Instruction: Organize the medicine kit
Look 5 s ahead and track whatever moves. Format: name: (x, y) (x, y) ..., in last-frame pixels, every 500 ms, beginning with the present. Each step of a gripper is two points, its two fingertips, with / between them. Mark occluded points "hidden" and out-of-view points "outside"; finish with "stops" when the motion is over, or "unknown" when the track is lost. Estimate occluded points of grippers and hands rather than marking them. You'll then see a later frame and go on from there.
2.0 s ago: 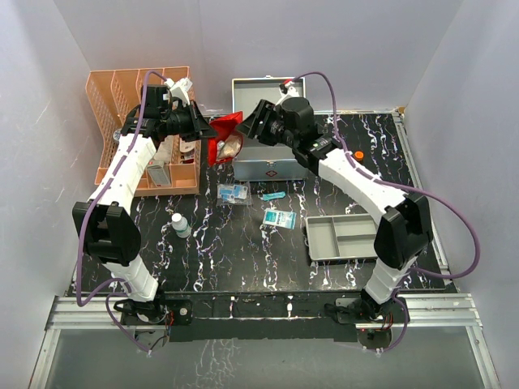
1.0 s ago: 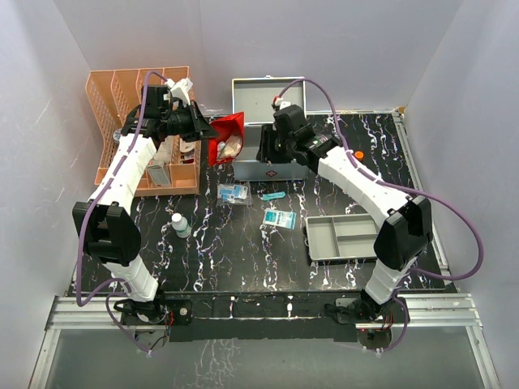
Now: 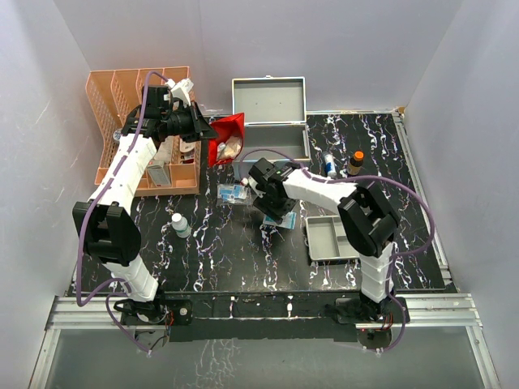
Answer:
white and teal flat packet: (279, 218) (280, 217) (281, 217) (281, 214) (281, 212) (282, 212) (282, 212) (282, 212) (281, 212) (280, 212) (267, 176)
robot's right gripper: (280, 222)/(288, 211) (280, 222)/(282, 218) (281, 226)/(285, 219) (279, 225)/(283, 215) (277, 214)/(278, 211) (278, 209)/(278, 208) (275, 212)/(278, 205) (279, 213)/(282, 202) (281, 216)/(284, 206) (281, 214)/(282, 213) (269, 176)/(270, 175)

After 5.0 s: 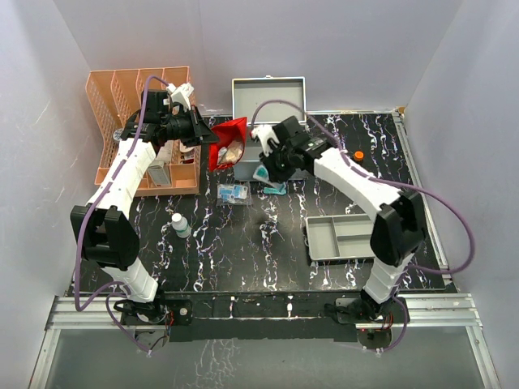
white and teal flat packet: (268, 177) (246, 154) (231, 141) (229, 143) (228, 156) (229, 138) (230, 138) (232, 145) (234, 145) (226, 147) (225, 148)
robot's right gripper: (270, 180)/(271, 179) (247, 153)/(248, 152) (233, 141)/(234, 141) (229, 144)/(230, 145) (229, 157)/(231, 157) (229, 136)/(230, 137) (233, 135)/(237, 137) (236, 137)/(239, 138) (236, 143)/(239, 144) (266, 155)/(273, 155) (278, 198)/(293, 183)

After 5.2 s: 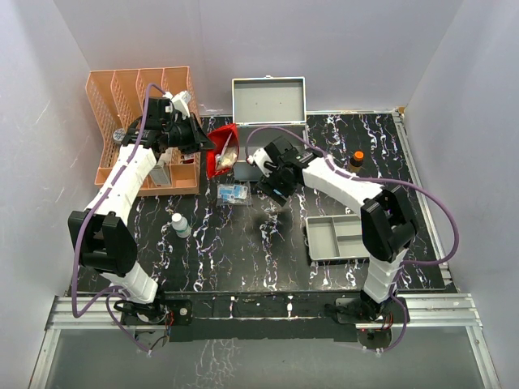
small teal sachet: (274, 190) hidden hidden (274, 190) (272, 194) (270, 189) (268, 180) (255, 162) (229, 140) (219, 141) (218, 140)
robot's right gripper: (278, 201)/(289, 186) (277, 206)/(283, 192) (276, 198)/(282, 184) (272, 199)/(277, 186) (269, 198)/(272, 192) (271, 200)/(272, 199) (274, 209)/(275, 208) (253, 162)/(255, 161) (225, 134)/(226, 134) (218, 135)/(219, 135) (214, 136)/(215, 136)

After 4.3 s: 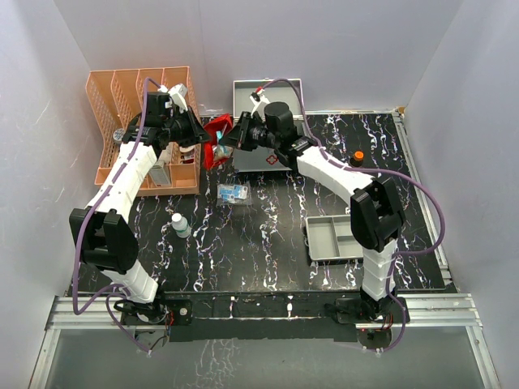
robot's right gripper: (220, 140)/(221, 141) (214, 132)/(215, 132) (216, 135)/(217, 136) (213, 129)/(215, 129) (213, 121)/(228, 124) (239, 155)/(266, 153) (239, 166)/(262, 172) (236, 180)/(258, 181) (242, 195)/(259, 193) stops

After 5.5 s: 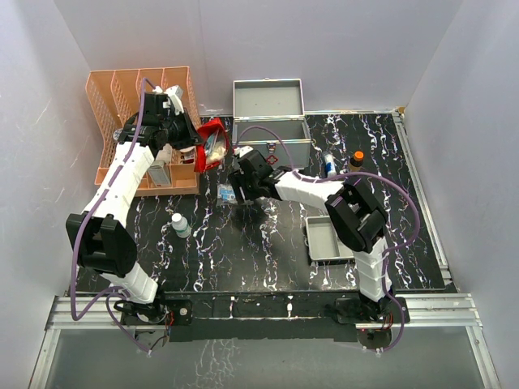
red fabric pouch: (211, 145) (177, 148) (172, 151) (175, 151) (190, 152) (208, 149) (222, 144) (222, 145) (221, 147) (224, 147) (237, 146)
white and teal flat packet: (212, 144) (178, 146) (174, 148) (177, 149) (192, 151) (203, 151) hidden hidden hidden hidden hidden
small teal sachet: (208, 143) (174, 145) hidden hidden (195, 151) (199, 150) hidden hidden hidden hidden hidden
clear bag of blue wipes: (234, 194) (234, 194) (233, 194) (232, 189) (231, 157) (228, 146) (221, 155) (225, 148) (230, 145) (232, 142) (241, 140)
robot's left gripper: (202, 140)/(202, 140) (168, 144)/(169, 143) (163, 148)/(164, 148) (162, 147)/(163, 146) (175, 151)/(176, 151) (202, 144)/(203, 144) (216, 138)/(217, 138) (218, 138)/(219, 138) (220, 138)/(221, 138) (225, 137)/(226, 137) (231, 140)/(232, 140)
robot's right gripper: (238, 197)/(255, 191) (225, 195)/(242, 185) (217, 194)/(234, 185) (230, 196)/(231, 195) (230, 180)/(231, 180) (224, 138)/(226, 138) (213, 149)/(215, 149) (224, 139)/(225, 140) (224, 134)/(225, 135) (216, 129)/(219, 130) (232, 115)/(241, 120)

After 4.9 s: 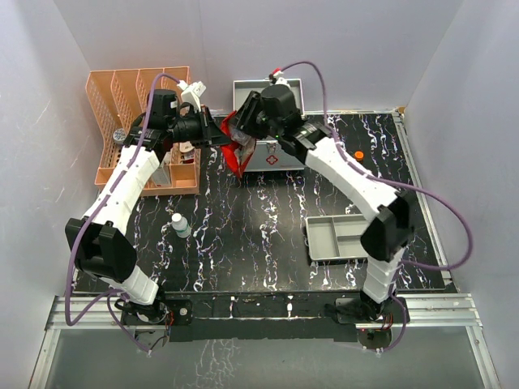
red fabric pouch: (237, 145) (240, 149) (239, 148) (238, 150) (239, 150) (234, 152) (234, 154) (235, 156) (235, 158) stops
robot's left gripper: (231, 140)/(231, 140) (232, 142)/(233, 142) (232, 142)/(233, 142) (232, 142)/(233, 142) (233, 141)/(234, 141) (233, 141)/(234, 141) (234, 142)/(235, 142) (238, 147)/(238, 147) (242, 151)/(242, 151) (235, 153)/(236, 153) (234, 155)/(235, 156)
robot's right gripper: (229, 121)/(238, 125) (243, 117)/(251, 120) (244, 142)/(252, 144) (233, 154)/(239, 154) (243, 155)/(244, 155) (238, 156)/(240, 155) (236, 135)/(251, 134) (242, 124)/(266, 118) (282, 148)/(302, 139) (275, 143)/(290, 129) (241, 164)/(253, 145)

